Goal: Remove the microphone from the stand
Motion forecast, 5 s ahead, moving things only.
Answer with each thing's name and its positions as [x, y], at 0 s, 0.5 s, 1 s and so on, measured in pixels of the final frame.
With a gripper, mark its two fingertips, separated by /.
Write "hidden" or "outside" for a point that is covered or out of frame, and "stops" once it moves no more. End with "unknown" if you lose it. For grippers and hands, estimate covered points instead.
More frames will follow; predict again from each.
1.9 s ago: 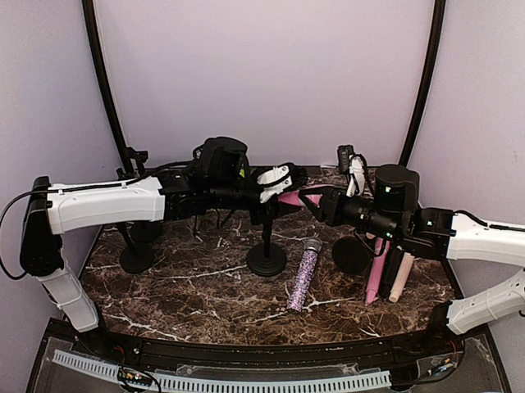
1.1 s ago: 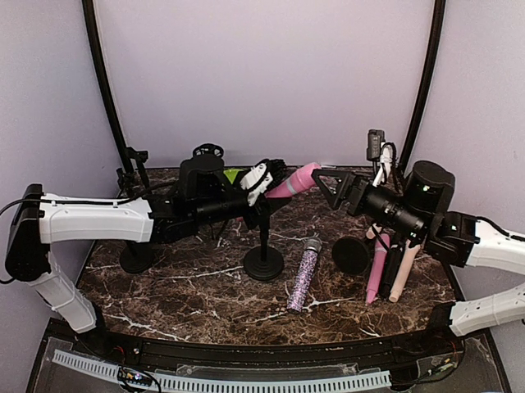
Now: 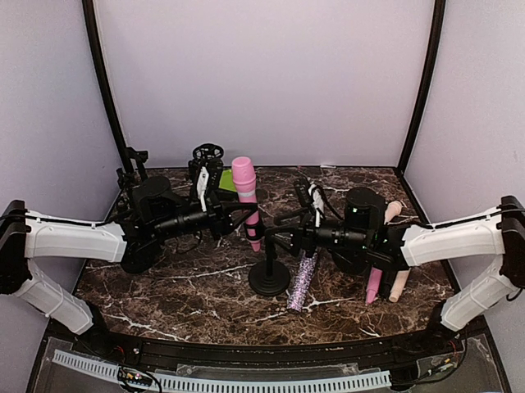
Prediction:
black round-base microphone stand: [267, 262] [270, 266] [269, 267] [268, 266] [267, 266] [267, 267] [266, 270] [266, 271] [264, 273] [260, 276] [259, 277]
robot's left gripper: [251, 199]/[256, 207] [254, 201]/[259, 210] [255, 200]/[259, 208] [254, 204]/[263, 216] [255, 204]/[261, 211] [253, 205]/[260, 211] [251, 208]/[257, 214] [256, 205]/[262, 210] [253, 206]/[259, 212] [248, 209]/[254, 216] [248, 208]/[254, 214]
robot's right gripper: [266, 233]/[275, 221] [265, 239]/[269, 231] [263, 239]/[266, 234] [263, 237]/[266, 232] [262, 237]/[266, 232] [264, 238]/[268, 233] [263, 240]/[267, 235] [265, 241]/[269, 236] [264, 241]/[268, 237] [260, 243]/[264, 239] [261, 244]/[265, 240]

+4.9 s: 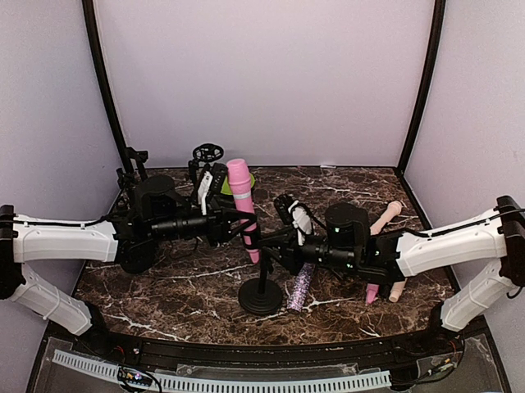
pink microphone with silver band: [244, 209] [244, 210] [240, 211] [241, 206] [239, 205] [237, 203] [239, 199] [238, 198] [234, 197] [233, 194] [231, 181]
robot's left gripper: [248, 208]/[253, 214] [249, 209]/[254, 215] [245, 211]/[249, 218] [244, 206]/[249, 212] [243, 202]/[247, 208] [242, 204]/[245, 210] [243, 198]/[247, 204] [243, 197]/[247, 201] [240, 198]/[243, 203] [238, 196]/[240, 202] [237, 187]/[240, 189]

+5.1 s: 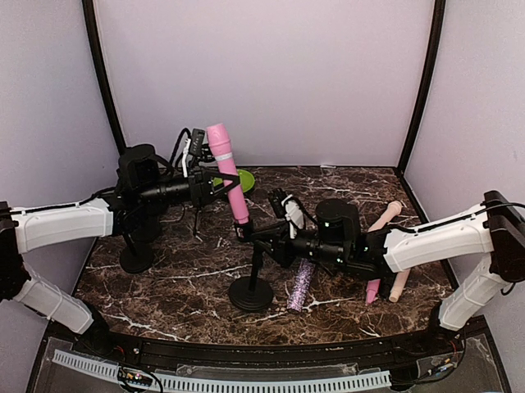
pink microphone with silver band: [231, 177] [220, 165] [191, 152] [167, 167] [183, 185] [222, 202] [274, 205] [288, 236] [288, 255] [291, 253] [279, 257]
black round-base microphone stand: [250, 273] [250, 270] [251, 268] [236, 259] [231, 262] stops
robot's left gripper: [234, 176]/[237, 179] [227, 164]/[228, 169] [197, 153]/[202, 157] [171, 167]/[176, 172] [189, 185]/[191, 192] [230, 209]/[230, 217] [277, 205]/[284, 209] [285, 239]/[294, 241] [285, 257]/[294, 259] [287, 256]/[297, 258] [291, 250]/[304, 253]
robot's right gripper: [253, 240]/[257, 236] [254, 236]/[258, 232] [252, 232]/[257, 229] [227, 227]/[232, 223] [215, 228]/[234, 209] [247, 199]/[256, 179] [309, 171]/[330, 165] [329, 187]/[356, 188] [330, 192]/[358, 195] [330, 196]/[357, 199] [329, 196]/[356, 201]

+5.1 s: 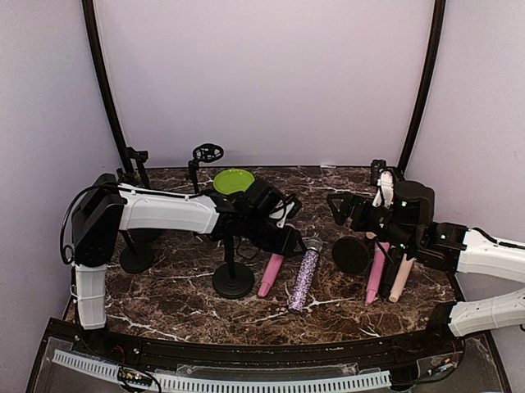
pink microphone with silver band: [277, 258] [266, 257] [266, 257] [267, 257] [280, 259] [298, 262] [301, 263] [303, 263] [304, 263] [304, 263] [299, 262]
black round-base microphone stand: [231, 263] [231, 263] [231, 263] [231, 263] [229, 263] [218, 253] [197, 233] [195, 230] stops
glittery purple microphone: [305, 275] [299, 273] [299, 273] [299, 273] [302, 273] [310, 275] [316, 277] [316, 277] [316, 277] [315, 277] [310, 275]
robot's left gripper: [291, 250]/[305, 252] [289, 233]/[303, 238] [226, 160]/[240, 161] [186, 164]/[203, 174] [186, 169]/[203, 180] [177, 162]/[195, 173] [172, 160]/[190, 171] [172, 162]/[190, 172] stops
robot's right gripper: [329, 196]/[357, 201] [320, 220]/[343, 215] [276, 276]/[292, 260] [236, 293]/[248, 278] [244, 300]/[260, 281] [229, 292]/[246, 275] [205, 264]/[223, 251] [210, 268]/[229, 252] [269, 189]/[300, 181] [371, 202]/[396, 212] [373, 212]/[393, 222]

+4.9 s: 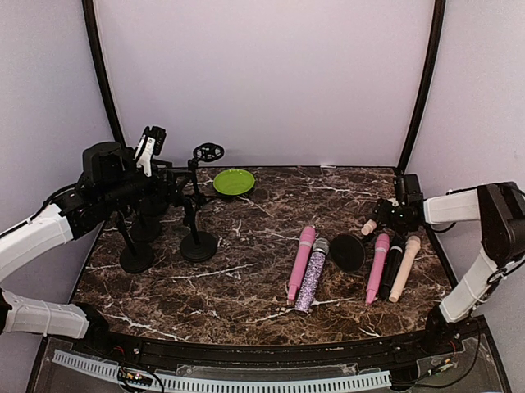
pink microphone with silver band: [301, 262] [281, 258] [262, 257] [245, 257] [233, 258] [227, 258] stops
glittery purple microphone: [313, 275] [296, 272] [290, 271] stops
cream microphone: [381, 216] [377, 214] [375, 208] [375, 185] [357, 167] [332, 163] [308, 167] [290, 170] [290, 177] [284, 195] [274, 192]
black round-base microphone stand: [358, 243] [358, 241] [371, 243] [369, 231] [353, 223] [330, 226] [308, 237] [294, 245] [291, 253] [277, 266] [266, 260]
plain pink microphone: [377, 268] [380, 268] [392, 271] [410, 274] [424, 278] [430, 280] stops
black microphone: [391, 266] [393, 266] [405, 268] [423, 273] [438, 279] [444, 282] stops
cream microphone: [405, 268] [407, 268] [418, 272] [442, 280] [460, 289] stops
robot's left gripper: [171, 165]/[191, 174] [171, 165]/[191, 174] [171, 165]/[191, 174] [174, 167]/[193, 176] [208, 173]/[221, 186] [264, 202]/[272, 217] [292, 212]/[298, 231] [296, 212]/[299, 224] [297, 217]/[300, 224] [281, 234]/[285, 240] [270, 229]/[275, 235]
robot's right gripper: [375, 213]/[395, 223] [370, 210]/[386, 219] [369, 206]/[377, 211] [370, 179]/[377, 185] [353, 162]/[359, 165] [318, 163]/[320, 161] [289, 175]/[286, 171] [287, 175]/[284, 171] [288, 177]/[286, 173] [302, 172]/[305, 158] [276, 180]/[293, 166]

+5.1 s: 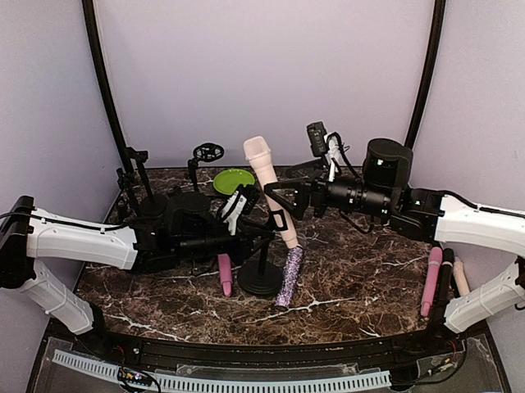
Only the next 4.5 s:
glittery purple microphone: [290, 271] [290, 271] [290, 271] [290, 271] [290, 271] [294, 272] [303, 273] [313, 275] [321, 278] [320, 278]
cream microphone: [272, 191] [269, 192] [270, 194] [277, 194] [287, 195] [290, 199] [293, 200] [297, 192] stops
black round-base microphone stand: [262, 259] [261, 259] [260, 260] [260, 260] [262, 260] [270, 264] [281, 268] [276, 266] [274, 268] [270, 265]
robot's left gripper: [268, 230]/[273, 235] [266, 230]/[271, 235] [264, 234]/[270, 239] [263, 230]/[269, 236] [266, 227]/[272, 232] [266, 232]/[274, 238] [268, 234]/[280, 250] [276, 241]/[285, 256] [283, 242]/[287, 248] [281, 239]/[285, 245]
robot's right gripper: [265, 189]/[284, 172] [255, 192]/[274, 178] [240, 174]/[260, 165] [249, 172]/[263, 166] [274, 169]/[288, 166] [272, 173]/[285, 170] [271, 179]/[282, 173] [276, 166]/[285, 162] [276, 170]/[284, 165] [281, 163]/[291, 161]

